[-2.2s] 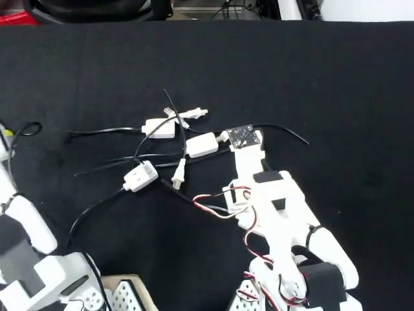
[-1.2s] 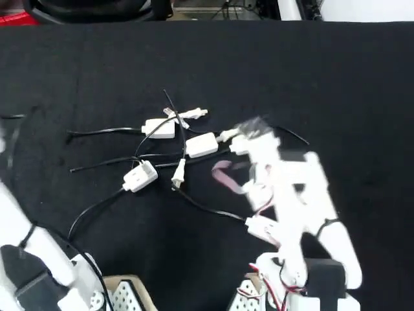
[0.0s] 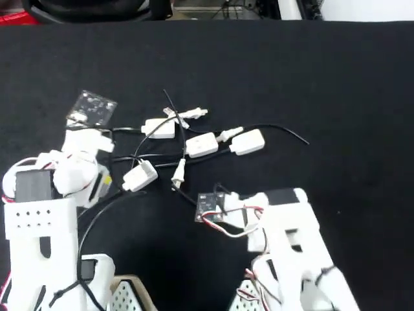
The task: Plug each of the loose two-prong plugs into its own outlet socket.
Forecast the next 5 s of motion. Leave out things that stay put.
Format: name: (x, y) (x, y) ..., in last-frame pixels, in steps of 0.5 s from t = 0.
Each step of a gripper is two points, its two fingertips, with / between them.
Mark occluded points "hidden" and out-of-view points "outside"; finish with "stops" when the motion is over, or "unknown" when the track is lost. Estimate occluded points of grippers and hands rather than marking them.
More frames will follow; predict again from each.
white outlet socket with black cord: (262, 230) (263, 216) (259, 187) (176, 205) (178, 224) (182, 216) (182, 216) (182, 216) (181, 215) (180, 214) (178, 213)
white two-prong plug with black cord: (179, 174) (179, 174) (180, 174) (171, 174) stops
left gripper: (96, 176)/(109, 181) (84, 179)/(97, 185) (83, 180)/(96, 185) (70, 176)/(83, 181) (59, 189)/(72, 193) (71, 199)/(84, 204) (124, 203)/(134, 217) (177, 211)/(178, 239) (185, 208)/(188, 237) (181, 205)/(183, 231) (177, 203)/(178, 225)
right gripper: (257, 241)/(263, 219) (257, 225)/(264, 206) (255, 196)/(260, 178) (180, 215)/(175, 194) (182, 233)/(175, 213) (190, 228)/(186, 202) (277, 204)/(291, 190) (311, 197)/(325, 195) (314, 192)/(327, 194) stops

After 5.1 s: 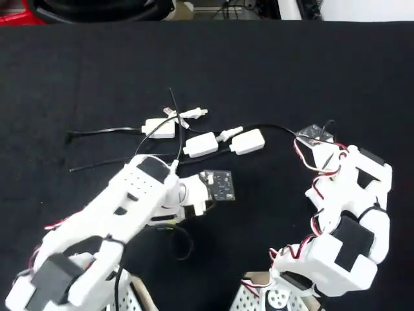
white outlet socket with black cord: (178, 213) (176, 211) (175, 211) (174, 210) (171, 209) (170, 211) (169, 209) (168, 203) (166, 198) stops
left gripper: (176, 202)/(177, 224) (168, 204)/(170, 227) (167, 204)/(171, 227) (168, 202)/(175, 227) (166, 200)/(172, 220) (168, 206)/(172, 225) (164, 202)/(172, 222) (161, 194)/(171, 211) (156, 190)/(167, 204) (118, 191)/(136, 203) (72, 181)/(98, 189)
right gripper: (314, 192)/(327, 194) (314, 192)/(327, 194) (314, 192)/(327, 194) (314, 192)/(327, 194) (310, 190)/(323, 193) (310, 190)/(323, 193) (310, 190)/(323, 193) (310, 190)/(323, 193) (310, 190)/(323, 193) (288, 172)/(301, 170) (244, 138)/(258, 128)

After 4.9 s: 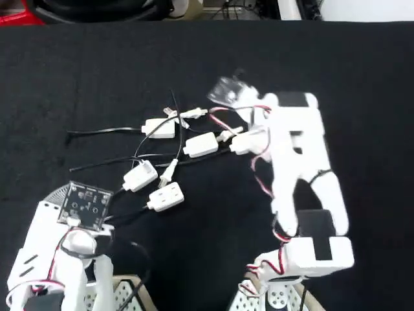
white two-prong plug with black cord: (229, 134) (229, 134) (229, 134) (229, 134) (229, 133) (229, 124) hidden (229, 219) (228, 211) (228, 199) (230, 196)
white outlet socket with black cord: (247, 142) (247, 142) (247, 142) (248, 145) (250, 150) (250, 150) hidden (250, 150) stops
left gripper: (70, 184)/(97, 193) (83, 170)/(102, 173) (97, 192)/(114, 198) (100, 193)/(116, 200) (100, 193)/(116, 200) (100, 193)/(117, 201) (101, 194)/(117, 201) (102, 196)/(118, 204) (105, 199)/(119, 207) stops
right gripper: (248, 141)/(262, 130) (228, 126)/(245, 121) (226, 131)/(243, 132) (224, 135)/(239, 133) (225, 137)/(234, 130) (226, 128)/(233, 122) (219, 164)/(227, 158) (220, 205)/(228, 201) (224, 207)/(232, 204) (223, 196)/(233, 193) (220, 191)/(239, 186)

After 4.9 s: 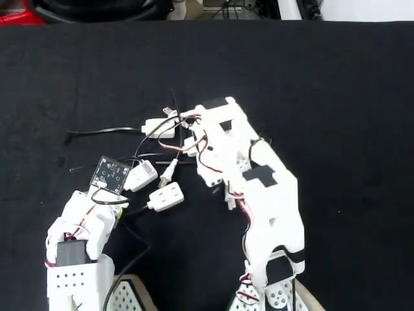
white outlet socket with black cord: (166, 197) (166, 197) (166, 197) (166, 197) (166, 197) (166, 197) (166, 197) (166, 197) (166, 198) (165, 203) (164, 210)
white two-prong plug with black cord: (230, 196) (230, 196) (230, 196) hidden hidden hidden (167, 174) (169, 175) (172, 175) (174, 178) (174, 183)
left gripper: (107, 201)/(121, 209) (107, 201)/(121, 209) (107, 201)/(121, 209) (107, 201)/(121, 208) (107, 200)/(121, 208) (107, 200)/(121, 208) (107, 200)/(121, 208) (107, 200)/(121, 208) (107, 200)/(121, 208) (107, 200)/(121, 208) (108, 184)/(124, 190)
right gripper: (221, 193)/(238, 188) (215, 184)/(242, 176) (215, 185)/(243, 178) (208, 177)/(230, 170) (201, 168)/(218, 163) (186, 169)/(199, 161) (163, 180)/(176, 170) (164, 181)/(177, 171) (166, 181)/(179, 172) (168, 182)/(180, 174) (169, 184)/(179, 178)

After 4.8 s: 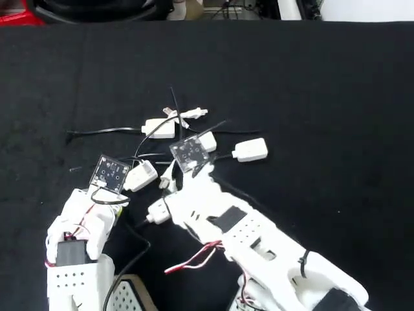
white outlet socket with black cord: (164, 209) (164, 212) (164, 213) (164, 213) (166, 215) (167, 216) stops
white two-prong plug with black cord: (174, 181) (173, 185) (173, 187) (173, 187) (173, 187) (173, 187) (172, 173) (165, 154) (164, 160) (176, 168) hidden
left gripper: (107, 200)/(121, 208) (110, 159)/(128, 163) (144, 137)/(162, 142) (156, 158)/(169, 170) (130, 165)/(146, 173) (104, 171)/(123, 177) (95, 169)/(116, 172) (98, 164)/(119, 169) (142, 164)/(156, 180) (137, 169)/(152, 182) (109, 180)/(125, 189)
right gripper: (169, 184)/(180, 178) (168, 185)/(179, 179) (168, 185)/(178, 180) (168, 185)/(178, 180) (168, 186)/(178, 181) (168, 187)/(178, 181) (165, 173)/(178, 168) (154, 153)/(174, 148) (152, 159)/(171, 156) (166, 166)/(181, 161) (180, 187)/(191, 180)

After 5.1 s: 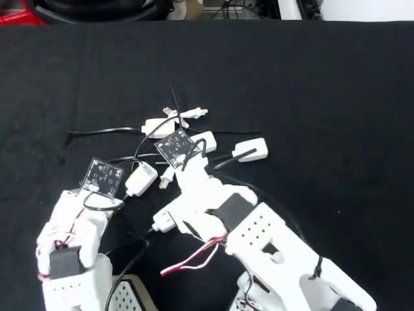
white outlet socket with black cord: (169, 216) (169, 216) (172, 218) (175, 223) (175, 224) (175, 224) (175, 223) (174, 220) (164, 204) (147, 178) (134, 157)
white two-prong plug with black cord: (168, 174) (168, 174) (168, 174) (168, 174) (168, 174) (168, 174) (168, 174) (168, 174) (165, 173) (159, 170) (155, 168)
left gripper: (102, 183)/(118, 190) (104, 186)/(120, 194) (105, 188)/(120, 196) (105, 188)/(120, 196) (96, 185)/(112, 192) (100, 186)/(116, 193) (137, 207)/(151, 225) (164, 215)/(178, 239) (154, 198)/(168, 218) (130, 173)/(142, 187) (111, 154)/(120, 163)
right gripper: (182, 192)/(193, 185) (178, 199)/(188, 192) (180, 206)/(189, 198) (185, 210)/(194, 202) (185, 214)/(198, 203) (213, 208)/(228, 195) (270, 192)/(285, 181) (297, 185)/(313, 177) (296, 183)/(311, 175) (291, 179)/(307, 170) (287, 176)/(303, 166)

